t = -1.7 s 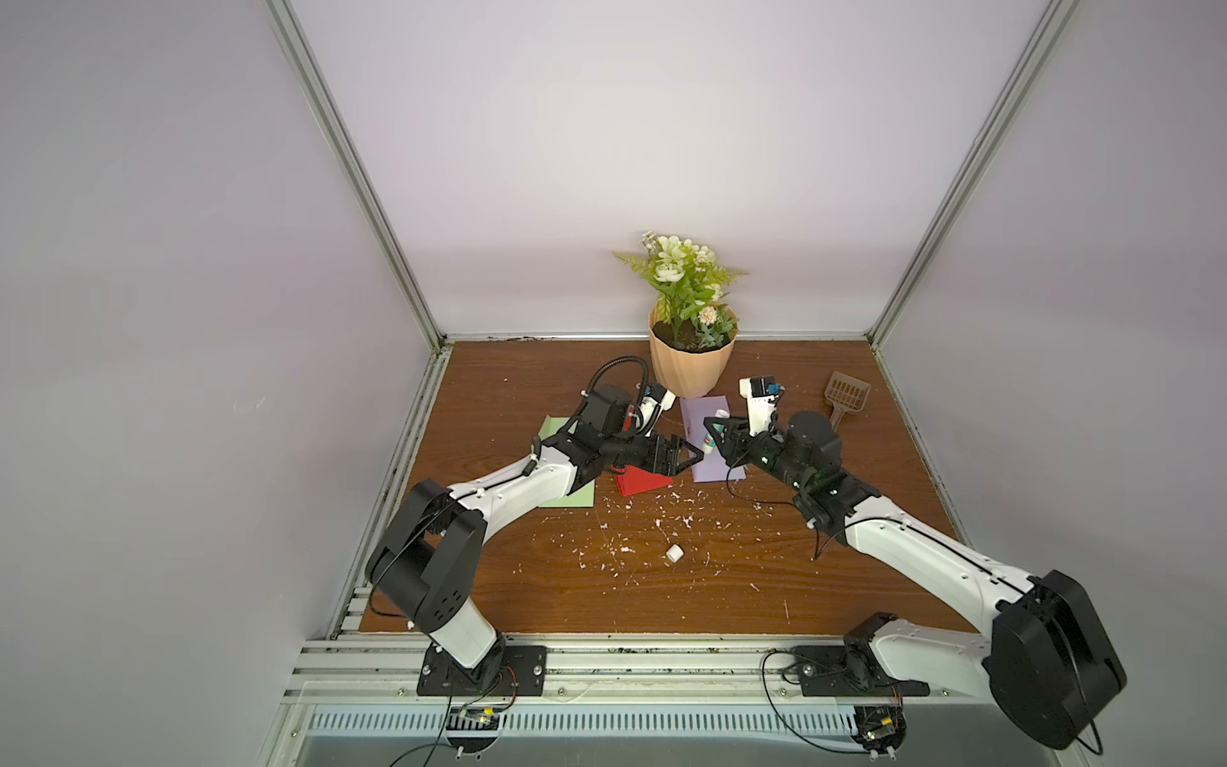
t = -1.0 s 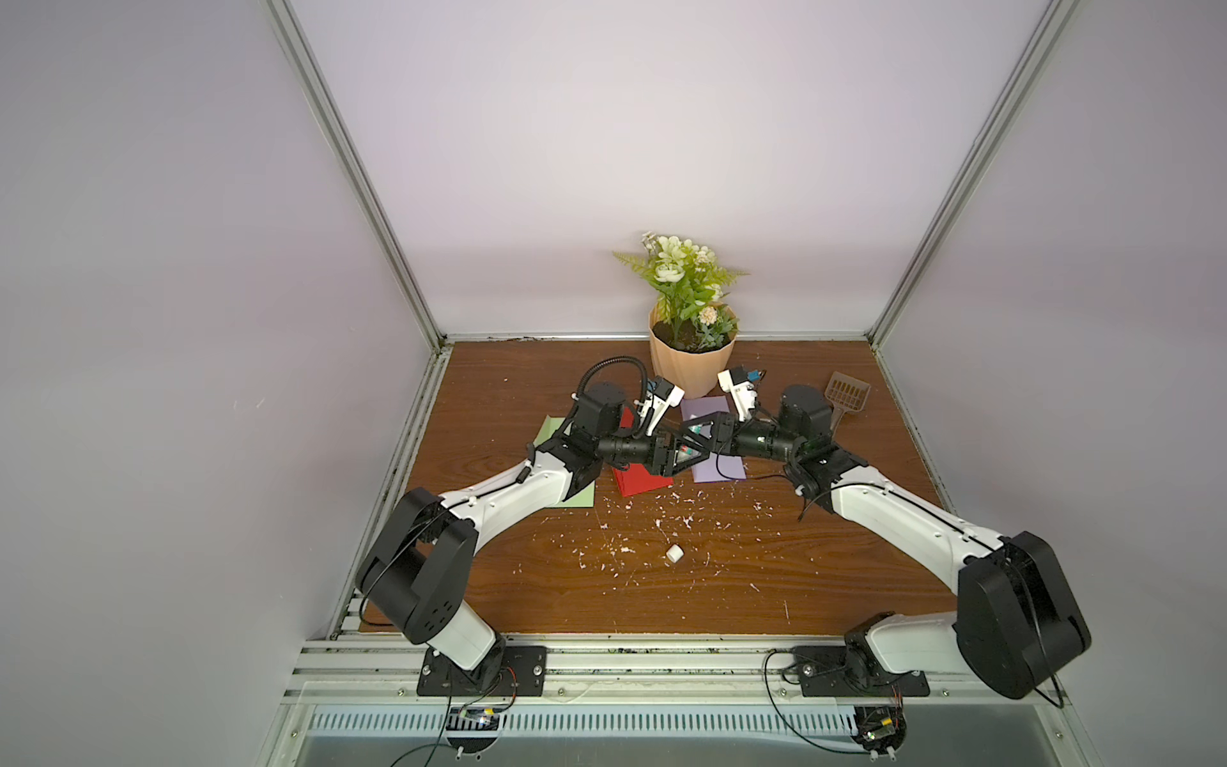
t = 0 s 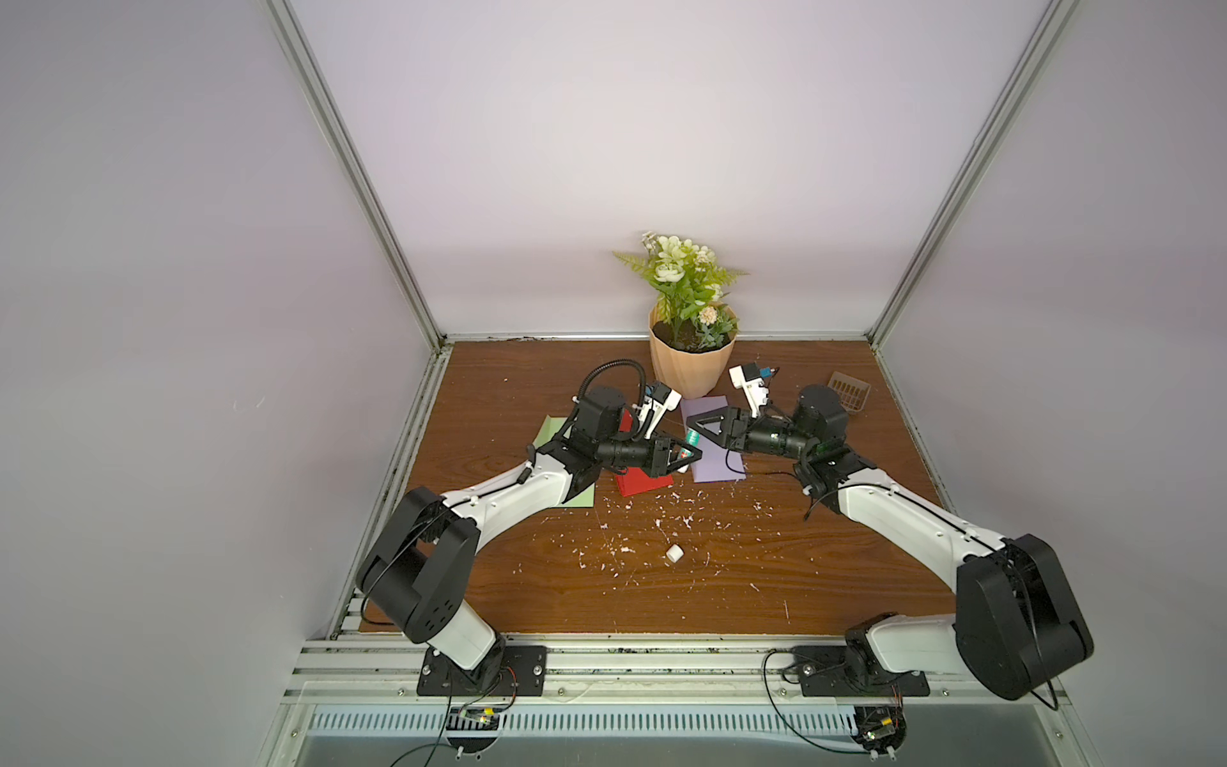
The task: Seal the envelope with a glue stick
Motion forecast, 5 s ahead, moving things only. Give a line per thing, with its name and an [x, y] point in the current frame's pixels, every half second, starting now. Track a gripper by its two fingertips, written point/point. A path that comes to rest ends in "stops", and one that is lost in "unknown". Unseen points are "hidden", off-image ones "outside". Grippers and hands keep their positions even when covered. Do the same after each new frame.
purple envelope: [713, 439] [713, 439] [713, 439] [713, 439] [713, 439] [713, 439] [713, 439] [713, 439] [713, 441] [713, 459] [723, 478]
glue stick: [692, 437] [694, 434] [692, 437] [692, 437] [692, 439] [704, 435] [732, 443] [752, 439] [758, 443] [758, 454] [749, 466]
robot's right gripper: [688, 420]/[692, 424] [690, 424]/[691, 426] [690, 424]/[690, 426] [689, 425]/[690, 426] [689, 427]/[690, 428] [702, 413]/[705, 413] [734, 425]/[739, 425] [758, 411]/[763, 412] [764, 420]/[768, 421] [761, 430]/[766, 431] [757, 443]/[762, 443]

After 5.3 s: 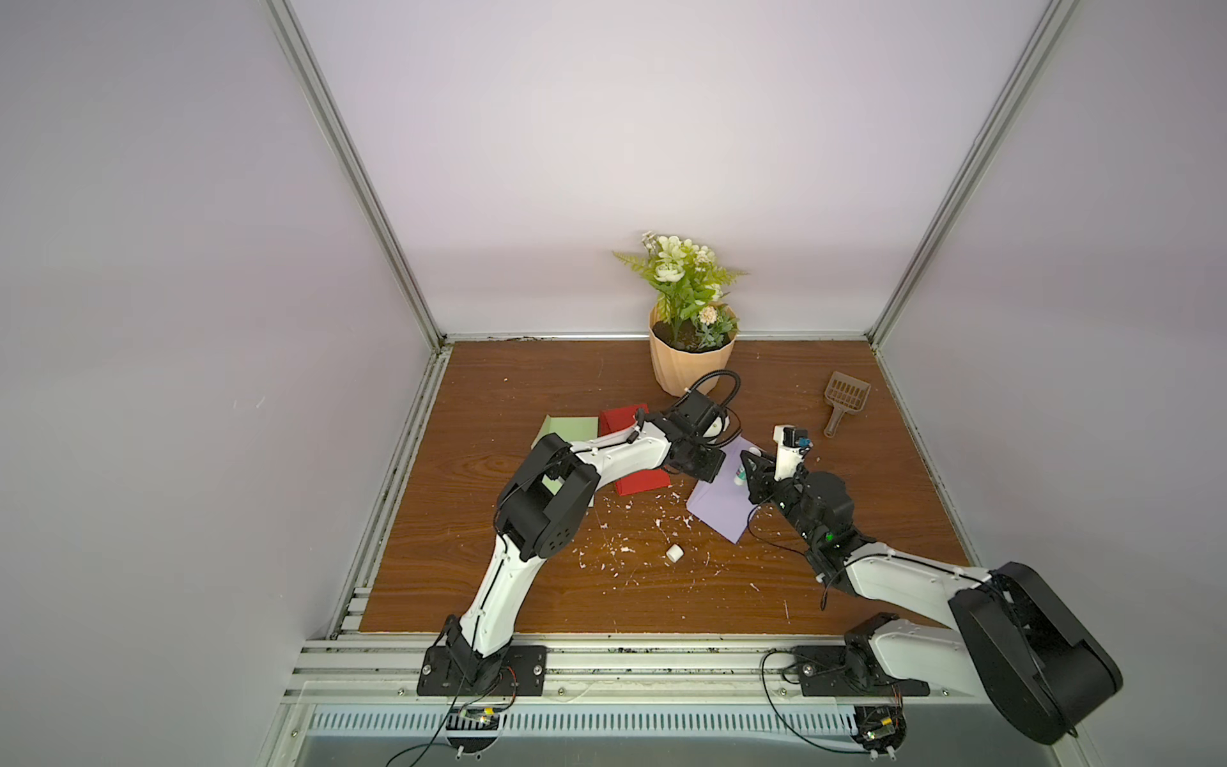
robot's right gripper: [742, 451]/[747, 450] [732, 453]/[737, 453] [731, 453]/[736, 453] [736, 447]/[741, 447] [739, 439]/[744, 440] [737, 442]/[742, 443] [733, 449]/[738, 450] [723, 465]/[728, 464] [734, 449]/[739, 448] [728, 452]/[733, 451] [717, 438]/[721, 437]

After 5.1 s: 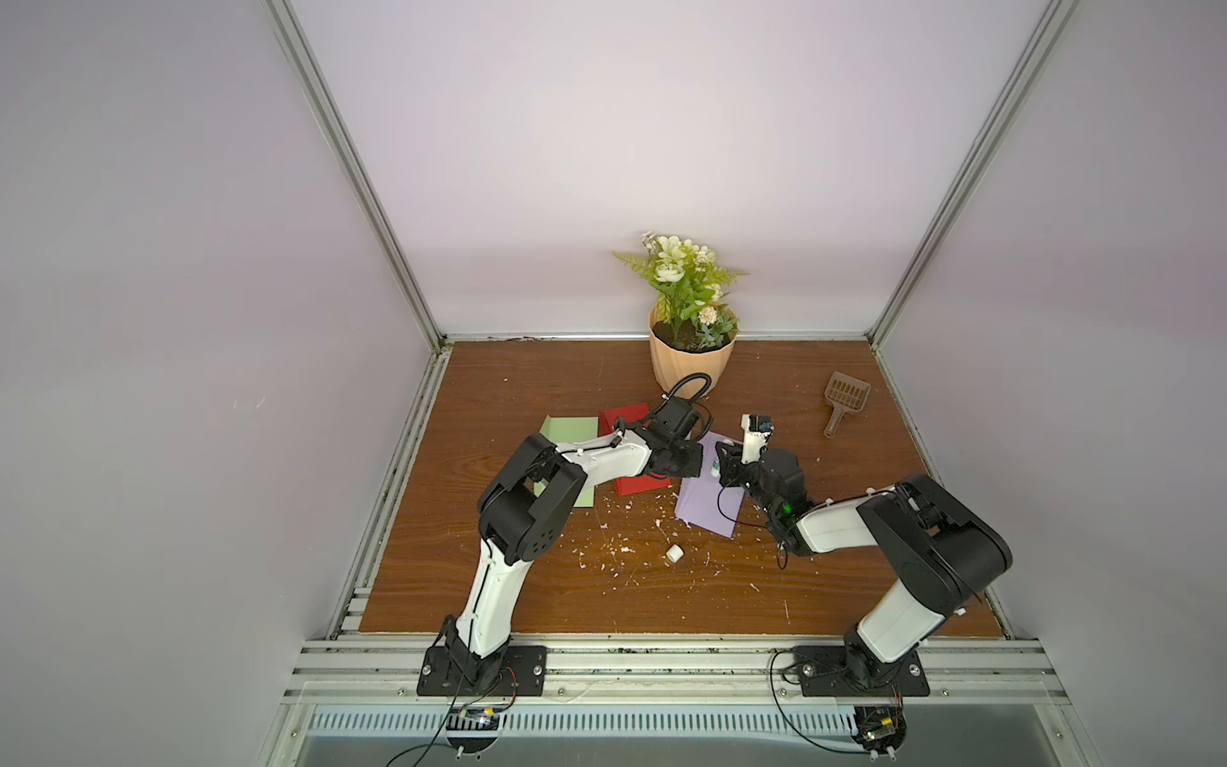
glue stick: [717, 466] [716, 476] [710, 484] [711, 479] [717, 473] [719, 470] [714, 475] [707, 483] [720, 471] [741, 459] [749, 460]
robot's left gripper: [693, 465]/[694, 465] [693, 465]/[694, 465] [693, 465]/[694, 465] [693, 465]/[694, 465] [693, 465]/[694, 465] [693, 465]/[694, 465] [693, 465]/[694, 465] [693, 465]/[694, 465] [693, 465]/[695, 466] [679, 459]/[683, 459] [671, 452]/[693, 452]
robot's right gripper: [715, 442]/[720, 442] [715, 448]/[720, 447] [707, 464]/[711, 462] [703, 462]/[708, 461] [716, 446]/[721, 445] [718, 447]/[723, 446] [711, 451]/[716, 450] [704, 463]/[709, 461] [709, 458]/[714, 457] [749, 435]/[753, 435] [754, 440]/[758, 440]

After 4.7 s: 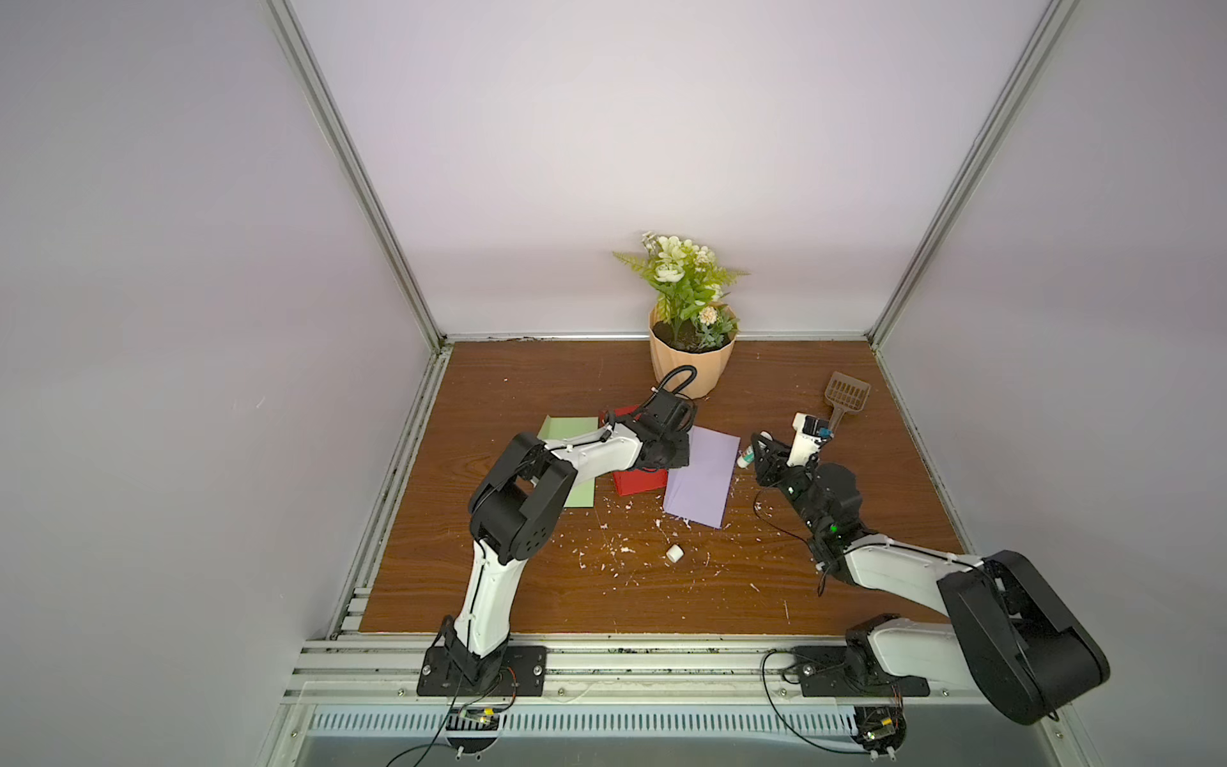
robot's left gripper: [675, 456]/[681, 455] [674, 439]/[694, 438] [678, 448]/[679, 448] [699, 458]/[700, 458] [702, 454]/[702, 454] [701, 463]/[702, 463] [698, 464]/[698, 464] [688, 465]/[688, 465] [691, 457]/[691, 457] [691, 468]/[692, 468] [696, 469]/[697, 469]

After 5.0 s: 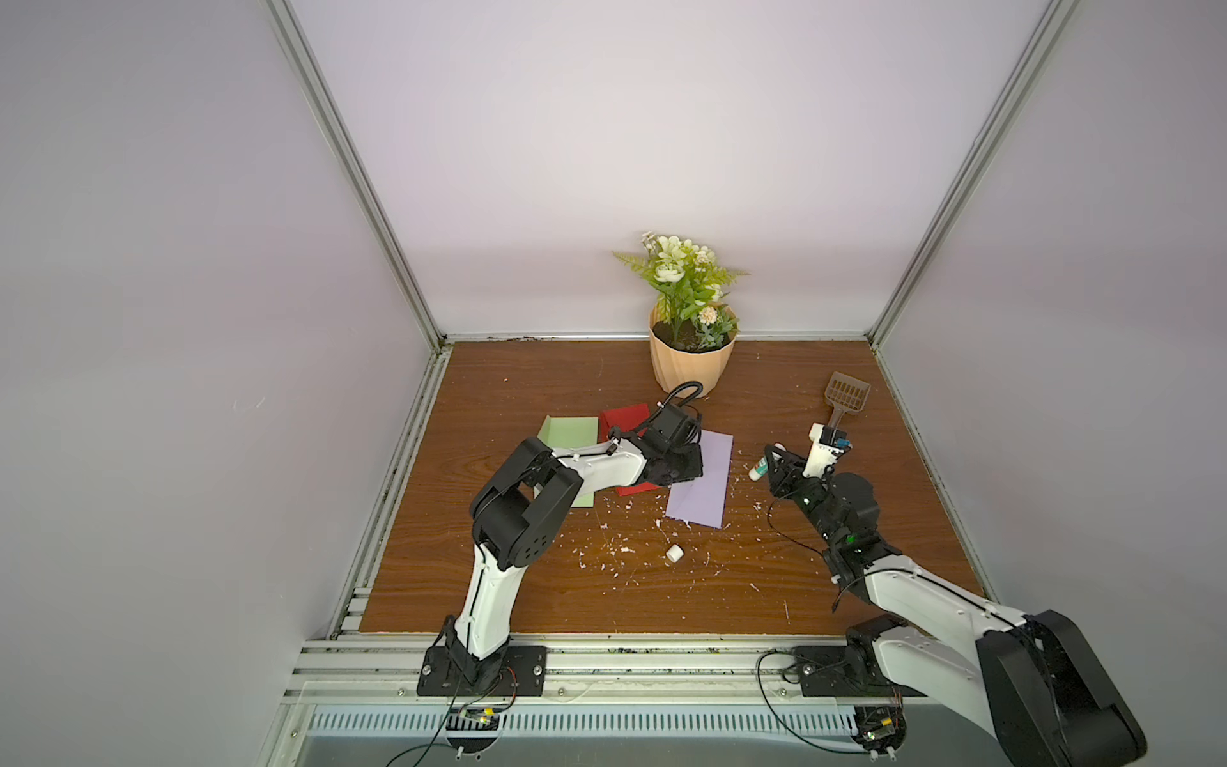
glue stick: [759, 466] [759, 466] [757, 468] [756, 468] [744, 464] [730, 460] [717, 456] [708, 455] [704, 458] stops
robot's left gripper: [696, 469]/[697, 469] [694, 470]/[695, 470] [694, 467]/[695, 467] [698, 463]/[699, 463] [690, 459]/[696, 458] [669, 444]/[699, 441] [665, 471]/[690, 473] [672, 476]/[690, 478] [675, 481]/[685, 483] [676, 487]/[685, 488] [666, 475]/[703, 483]
robot's right gripper: [766, 446]/[770, 447] [766, 446]/[770, 447] [763, 447]/[767, 448] [761, 447]/[765, 448] [759, 447]/[763, 447] [734, 437]/[738, 437] [718, 433]/[722, 433] [707, 433]/[711, 434] [703, 436]/[707, 437] [700, 444]/[704, 445] [701, 447]/[705, 449]

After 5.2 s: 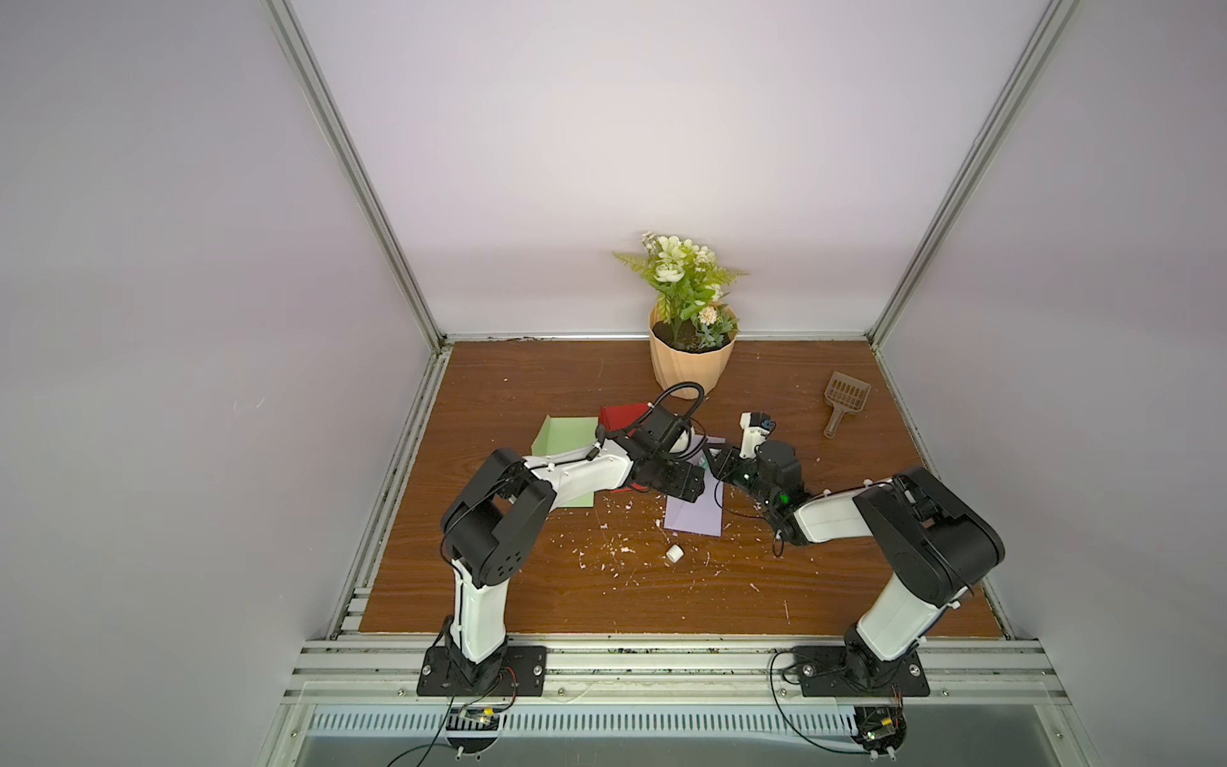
robot's left gripper: [668, 479]/[703, 490] [671, 485]/[690, 493] [679, 486]/[684, 488] [671, 481]/[674, 482] stops

